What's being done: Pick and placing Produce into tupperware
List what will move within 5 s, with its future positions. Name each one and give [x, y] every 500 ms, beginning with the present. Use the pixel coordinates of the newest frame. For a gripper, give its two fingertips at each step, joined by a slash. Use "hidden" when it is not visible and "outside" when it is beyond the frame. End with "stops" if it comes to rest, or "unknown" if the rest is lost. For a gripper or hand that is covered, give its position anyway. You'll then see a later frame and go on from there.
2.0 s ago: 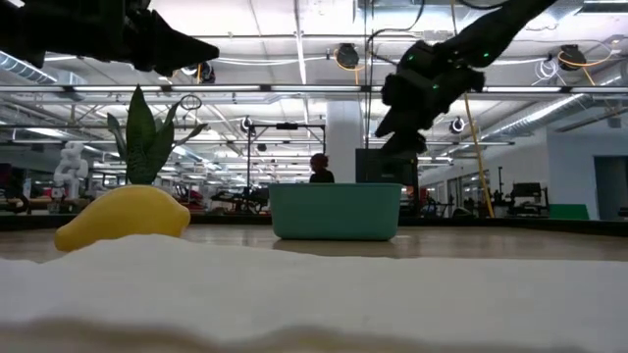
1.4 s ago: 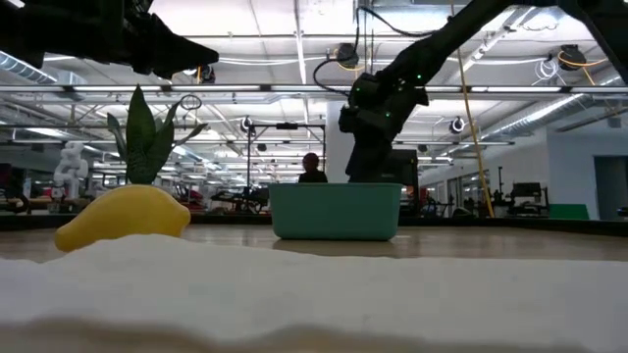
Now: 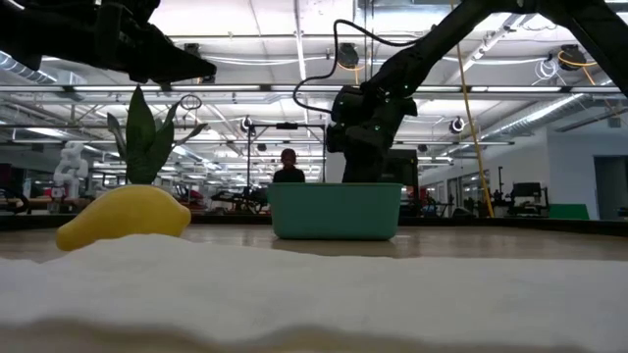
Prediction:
robot's left gripper: [217, 70]/[216, 69] [217, 70]/[216, 70] [216, 73]/[216, 73] [215, 77]/[214, 77] [214, 81]/[213, 81] [213, 87]/[212, 86] stops
robot's right gripper: [346, 188]/[351, 198] [347, 195]/[353, 200] [345, 195]/[351, 200] [348, 206]/[355, 210] [349, 207]/[345, 205] [357, 215]/[348, 210] [349, 216]/[342, 213] [351, 224]/[347, 222] [356, 216]/[352, 215] [352, 200]/[350, 200] [342, 173]/[338, 175]

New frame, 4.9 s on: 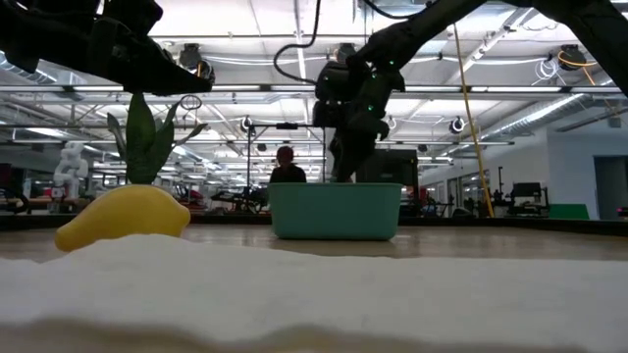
red strawberry: hidden hidden [343, 145] [343, 117] [344, 120] [347, 160] [351, 175] [351, 181] hidden hidden hidden
robot's right gripper: [343, 176]/[340, 178] [341, 155]/[335, 161] [347, 143]/[338, 151] [349, 119]/[341, 128] [352, 108]/[339, 116] [350, 167]/[341, 171] [350, 171]/[340, 175] [358, 175]/[348, 182] [363, 196]/[354, 199] [369, 216]/[358, 218] [366, 218]/[355, 219]

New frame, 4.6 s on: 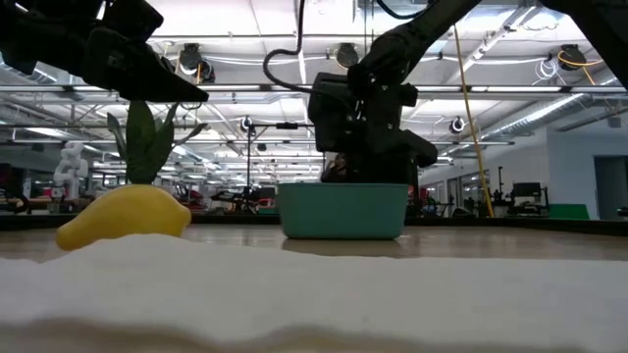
robot's right gripper: [368, 219]/[356, 220] [366, 218]/[354, 219] [364, 217]/[349, 219] [364, 212]/[349, 212] [349, 178]/[339, 176] [344, 182]/[344, 182] [357, 193]/[357, 193] [367, 203]/[367, 203] [364, 203]/[364, 203] [354, 171]/[354, 171] [338, 123]/[338, 123]

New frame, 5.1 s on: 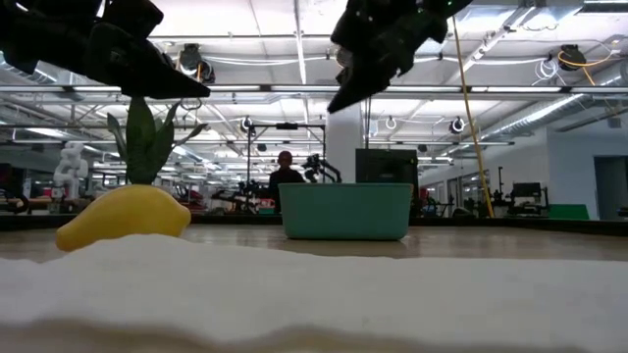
robot's left gripper: [211, 92]/[210, 92] [212, 93]/[211, 93] [212, 93]/[211, 93] [213, 90]/[212, 89] [213, 90]/[212, 90] [213, 90]/[212, 90] [209, 77]/[208, 75] [207, 36]/[205, 33] [200, 65]/[178, 31] [184, 56]/outside [143, 123]/[109, 35]
robot's right gripper: [335, 110]/[335, 110] [341, 36]/[341, 36] outside [448, 24]/[448, 24] [466, 40]/[466, 40] [463, 87]/[463, 87] [463, 95]/[463, 95] [463, 98]/[463, 98] [463, 105]/[463, 105] [463, 109]/[463, 109] [466, 110]/[466, 110]

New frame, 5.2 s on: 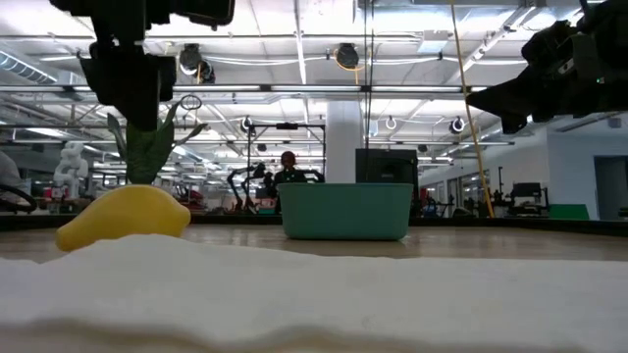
yellow lemon: [125, 219] [125, 219] [125, 219] [125, 219] [125, 219] [125, 219] [125, 218] [126, 218] [130, 205] [160, 143] [190, 80]
robot's left gripper: [151, 128]/[131, 43] [162, 127]/[128, 46] [155, 160]/[155, 116] [137, 195]/[132, 147] [156, 203]/[155, 151] [141, 252]/[134, 221] [146, 259]/[134, 233] [147, 256]/[141, 242] [145, 255]/[135, 241] [184, 191]/[173, 162] [216, 92]/[209, 62]

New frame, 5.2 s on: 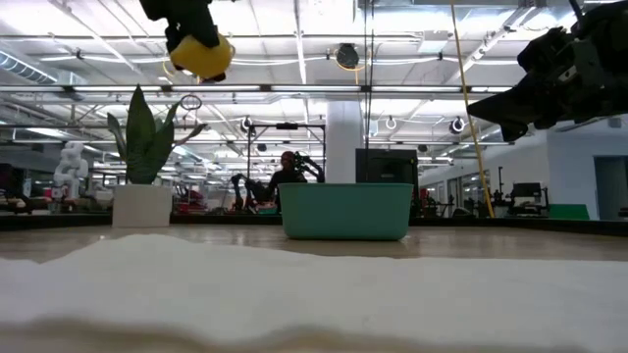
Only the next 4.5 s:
yellow lemon: [202, 55] [219, 34] [221, 28] [280, 71] [323, 104] [337, 129] [339, 154] [343, 174] [352, 176] hidden
robot's left gripper: [222, 77]/[215, 48] [240, 53]/[229, 33] [240, 43]/[234, 25] [305, 74]/[303, 54] [342, 113]/[340, 95] [356, 137]/[349, 121] [354, 179]/[348, 165] [358, 186]/[345, 180] [372, 183]/[356, 181] [367, 211]/[352, 208]
robot's right gripper: [467, 125]/[467, 125] [467, 126]/[467, 126] [467, 127]/[467, 127] [464, 109]/[464, 109] [464, 110]/[464, 110] [464, 111]/[464, 111] [464, 111]/[464, 111] [465, 115]/[465, 115] stops

